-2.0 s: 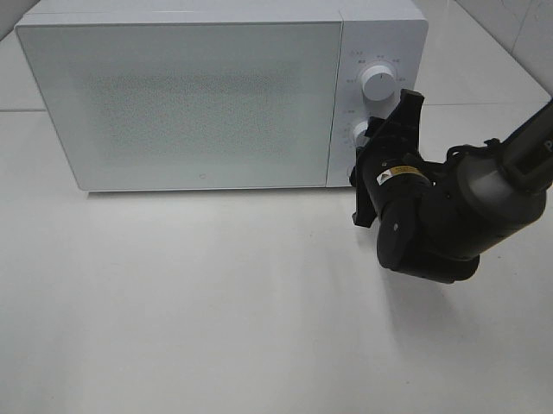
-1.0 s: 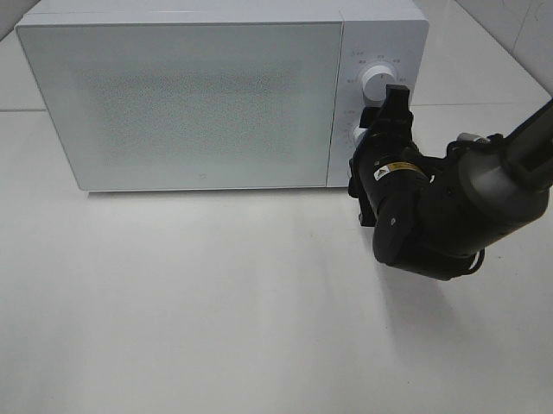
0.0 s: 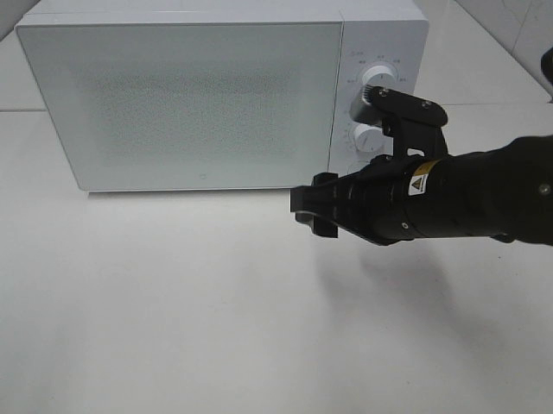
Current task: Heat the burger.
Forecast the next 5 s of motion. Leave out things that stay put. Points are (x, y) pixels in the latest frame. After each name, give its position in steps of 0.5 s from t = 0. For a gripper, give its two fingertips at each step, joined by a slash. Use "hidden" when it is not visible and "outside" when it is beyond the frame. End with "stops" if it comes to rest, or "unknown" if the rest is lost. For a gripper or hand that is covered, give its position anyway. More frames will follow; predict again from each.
black robot gripper: (303, 214)/(325, 179) outside outside outside outside outside outside outside outside outside (481, 130)/(499, 78)

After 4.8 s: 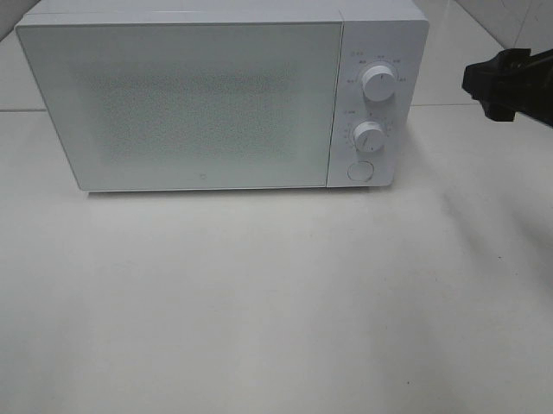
white microwave door: (188, 106) (188, 106) (188, 106) (188, 106) (188, 106) (188, 106) (188, 106) (188, 106) (188, 106) (187, 112) (184, 122)
black robot gripper: (494, 112)/(512, 56) (462, 157)/(480, 112) (377, 173)/(389, 166) (364, 182)/(377, 180) (379, 179)/(387, 185) (381, 195)/(385, 204) (383, 196)/(385, 205) (375, 182)/(377, 191) (363, 171)/(364, 179) (358, 169)/(359, 176) (358, 169)/(358, 176)

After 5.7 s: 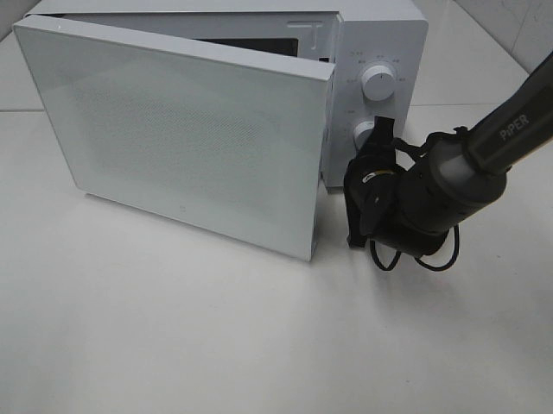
white microwave door: (180, 136) (115, 180) (70, 209) (53, 215) stops
black robot gripper: (358, 168)/(357, 175) (360, 161)/(361, 169) (360, 162)/(362, 169) (354, 177)/(358, 181) (351, 187)/(357, 189) (350, 196)/(357, 195) (340, 203)/(348, 198) (301, 198)/(309, 188) (262, 193)/(269, 179) (236, 184)/(242, 166) (216, 175)/(224, 153)

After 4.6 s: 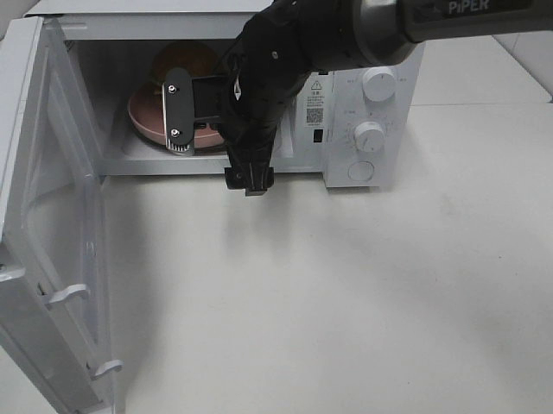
pink plate: (195, 110) (195, 110) (195, 110) (198, 113) (202, 117) (203, 131) (209, 148) (240, 169) (281, 185) (329, 210) (387, 229)
burger: (188, 80) (188, 80) (188, 80) (191, 83) (194, 86) (194, 97) (198, 112) (224, 132) (261, 142) (306, 161) (365, 174)
black robot gripper: (231, 182)/(237, 164) (213, 173)/(220, 150) (203, 168)/(213, 138) (209, 162)/(216, 141) (216, 156)/(219, 143) (221, 170)/(223, 159) (234, 190)/(236, 178) (282, 212)/(284, 200) (343, 227)/(344, 215) (412, 250)/(413, 237) (487, 269)/(489, 255)

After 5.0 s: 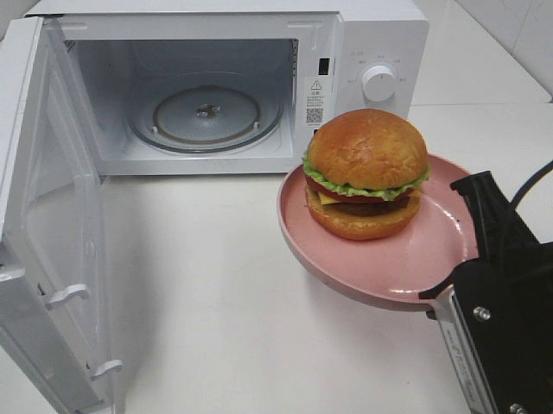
pink plate: (387, 229) (480, 221) (544, 185) hidden hidden hidden hidden (551, 323) (549, 319) (544, 315) (544, 315)
burger: (365, 174) (467, 164) (551, 148) hidden hidden hidden hidden hidden hidden hidden hidden
black robot gripper: (487, 269)/(489, 255) outside outside outside outside outside outside (522, 298)/(531, 288) (499, 332)/(514, 314) (484, 332)/(520, 310) (426, 290)/(471, 261)

